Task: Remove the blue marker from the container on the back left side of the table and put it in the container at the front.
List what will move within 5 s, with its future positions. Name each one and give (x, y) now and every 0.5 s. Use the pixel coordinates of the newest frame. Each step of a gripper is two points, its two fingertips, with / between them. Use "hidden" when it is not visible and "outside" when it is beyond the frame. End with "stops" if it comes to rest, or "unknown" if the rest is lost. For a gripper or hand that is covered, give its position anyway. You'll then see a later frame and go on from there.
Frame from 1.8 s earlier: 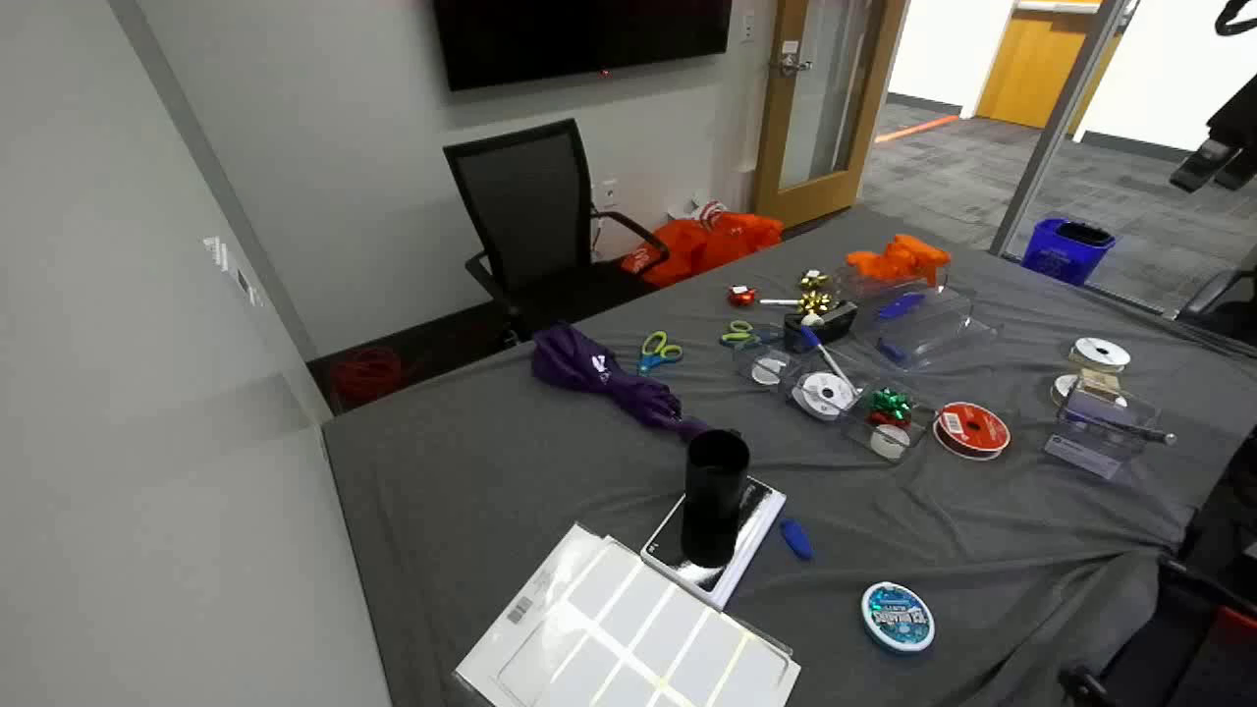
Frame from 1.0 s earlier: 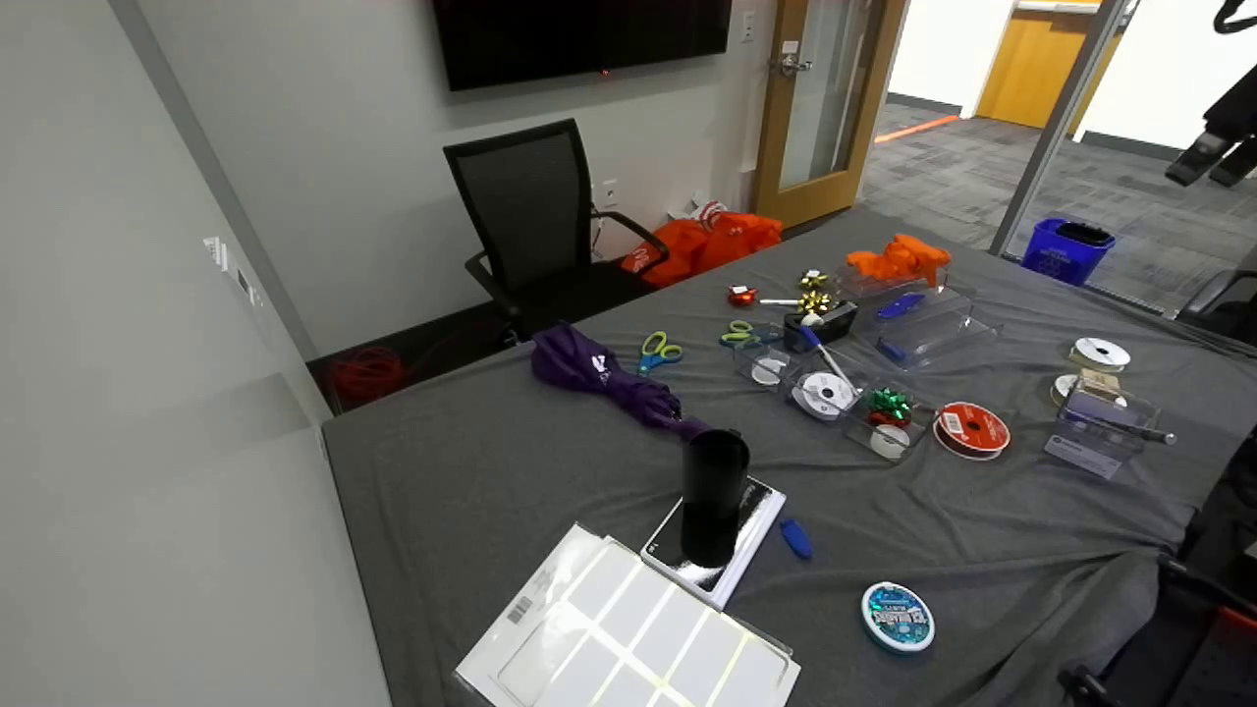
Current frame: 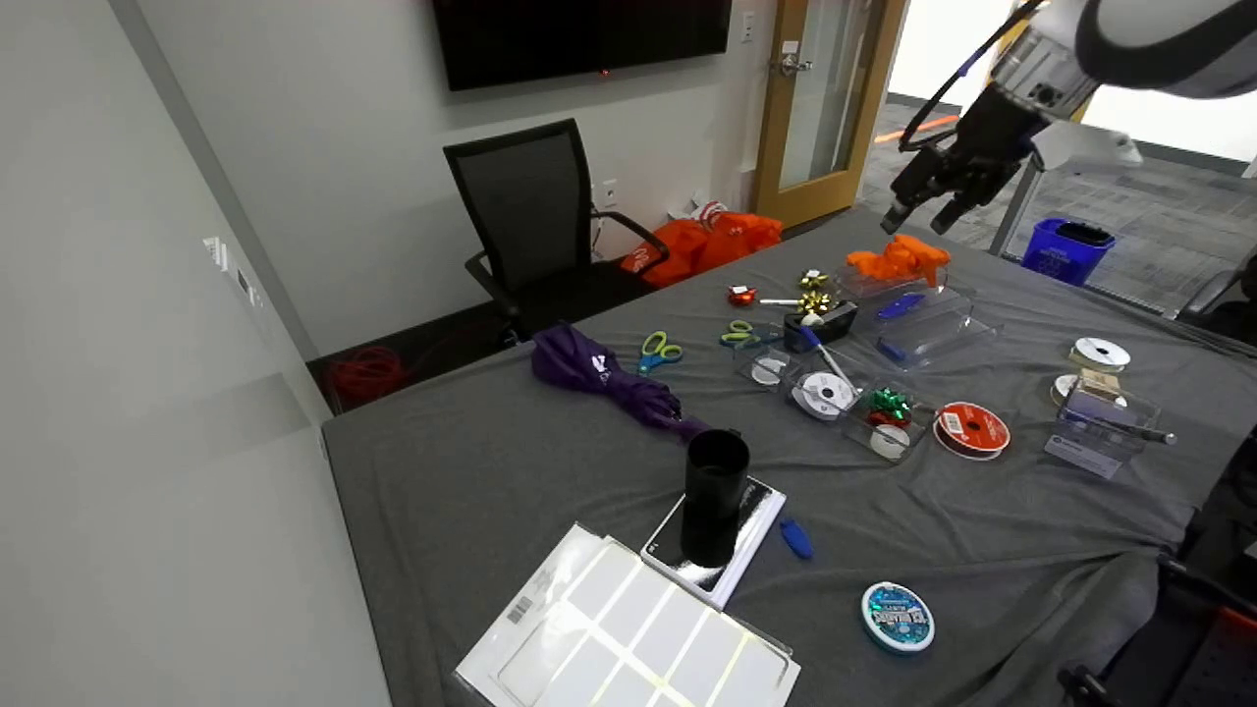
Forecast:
blue-capped marker: (825, 355) (825, 355) (825, 355) (825, 355) (825, 355) (825, 355) (825, 355) (829, 354) (832, 352) (849, 329) (889, 320)
gripper: (936, 225)/(891, 226) (912, 240)/(868, 250) (909, 241)/(866, 253) (891, 263)/(848, 275) (846, 299)/(806, 311) (827, 321)/(789, 333) (822, 332)/(794, 342) (816, 332)/(807, 335) (814, 329)/(806, 332) (821, 295)/(814, 297) (856, 274)/(851, 277)

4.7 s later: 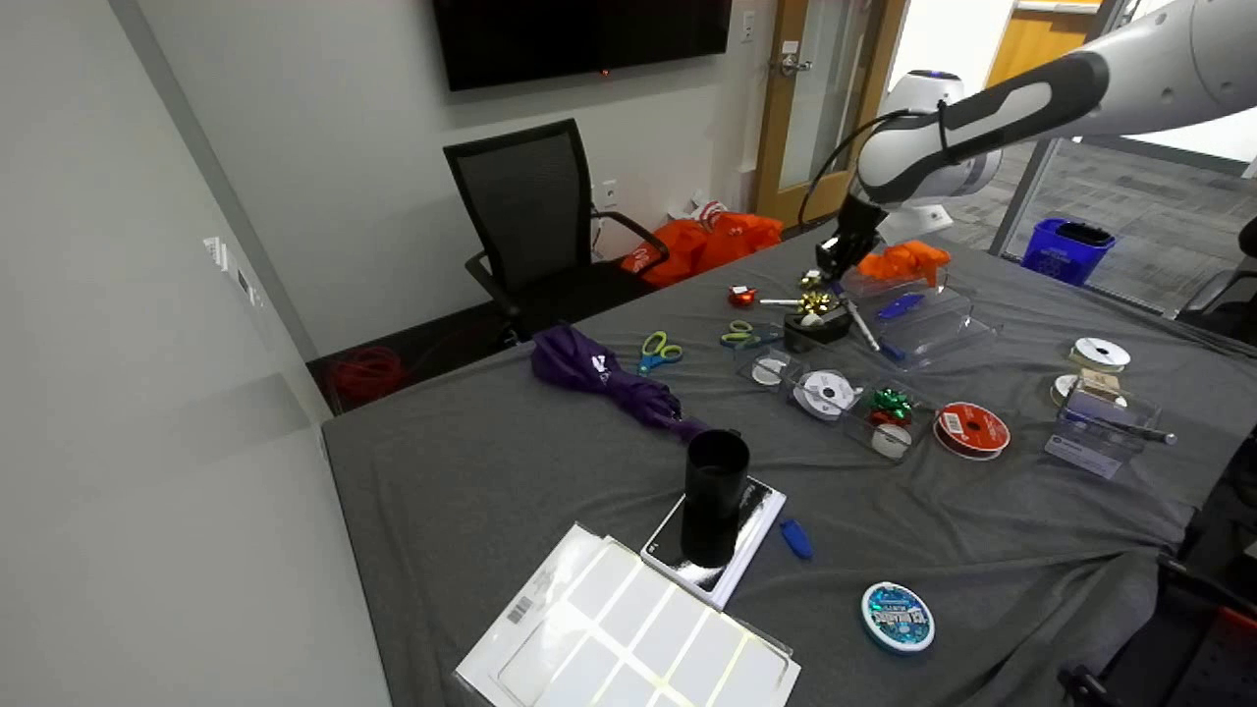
blue-capped marker: (856, 318) (905, 321) (954, 324) (986, 326) (988, 328) (1022, 343) (1067, 366) (1121, 392) (1173, 402) (1213, 414) (1207, 432)
square clear container with purple label: (1100, 432) (1100, 432) (1100, 432) (1100, 432) (1100, 432) (1100, 432) (1100, 432) (1104, 430) (1116, 423) (1126, 420) (1127, 430)
dark pen: (1121, 426) (1121, 426) (1121, 426) (1121, 426) (1121, 426) (1121, 426) (1121, 426) (1125, 423) (1135, 415) (1143, 412) (1141, 428)
gripper: (831, 284)/(825, 286) (866, 272)/(862, 274) (913, 287)/(914, 290) (948, 300)/(951, 304) (950, 306)/(954, 309) (980, 323)/(986, 328) (1031, 355)/(1043, 361) (1071, 400)/(1086, 405) (1151, 415)/(1169, 416) (1173, 413)/(1189, 411) (1143, 470)/(1160, 469)

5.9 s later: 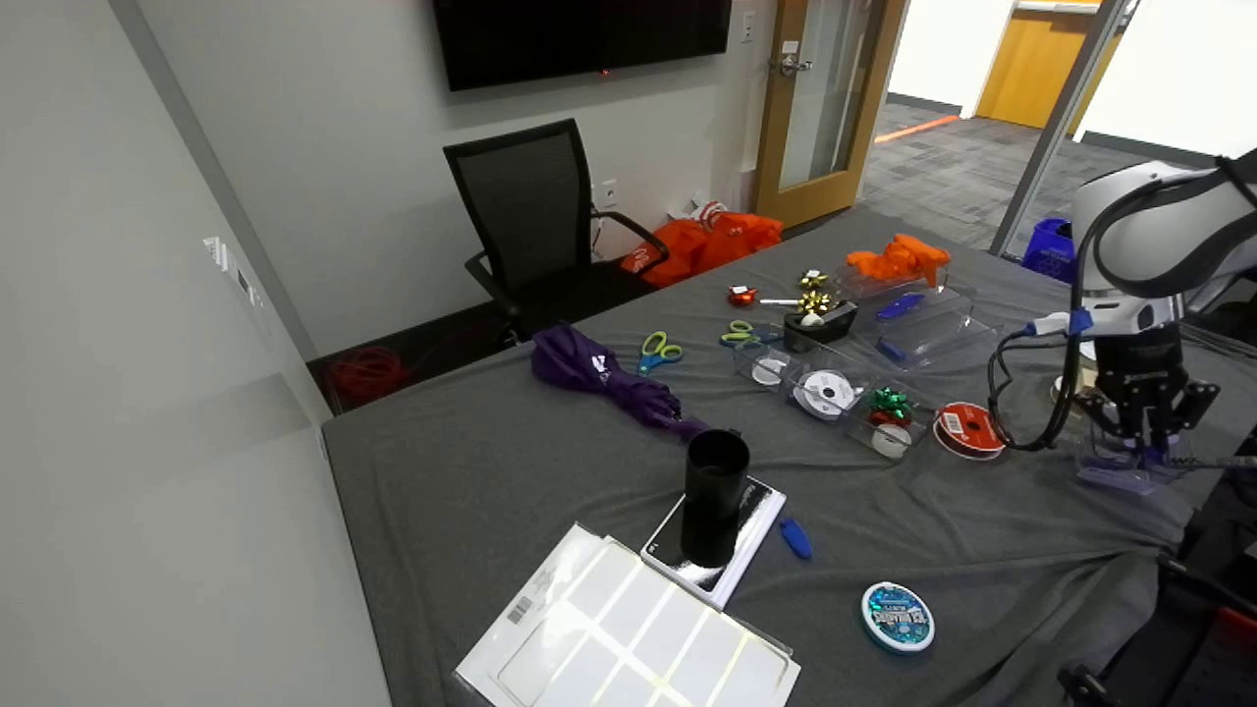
gripper: (1140, 462)/(1156, 460) (1147, 442)/(1186, 439) (1131, 414)/(1219, 416) (1109, 353)/(1204, 373) (1050, 324)/(1124, 347) (992, 296)/(1035, 315) (968, 288)/(995, 302) (964, 287)/(989, 302) (965, 287)/(990, 302) (967, 286)/(989, 304) (975, 293)/(990, 315)

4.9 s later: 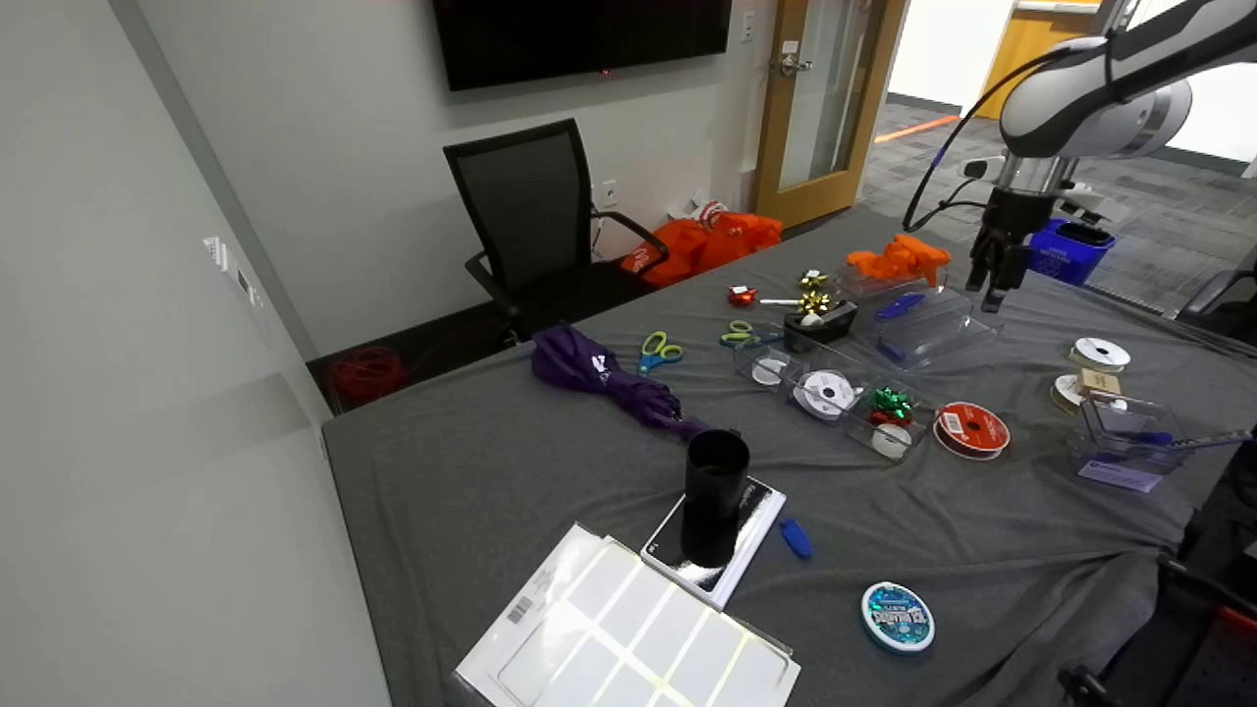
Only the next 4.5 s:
long clear container: (931, 332) (931, 332) (931, 332) (931, 332) (931, 332) (926, 326) (921, 320) (917, 313) (913, 305) (911, 300)
blue pen: (902, 306) (902, 306) (902, 306) (902, 306) (902, 306) (897, 304) (892, 301) (886, 297) (881, 292) (878, 289)
gripper: (974, 289)/(990, 310) (962, 306)/(964, 326) (951, 309)/(948, 328) (952, 331)/(934, 346) (933, 356)/(910, 363) (919, 361)/(911, 363) (904, 352)/(904, 352) (882, 341)/(882, 341) (885, 338)/(884, 338) (903, 324)/(903, 324)

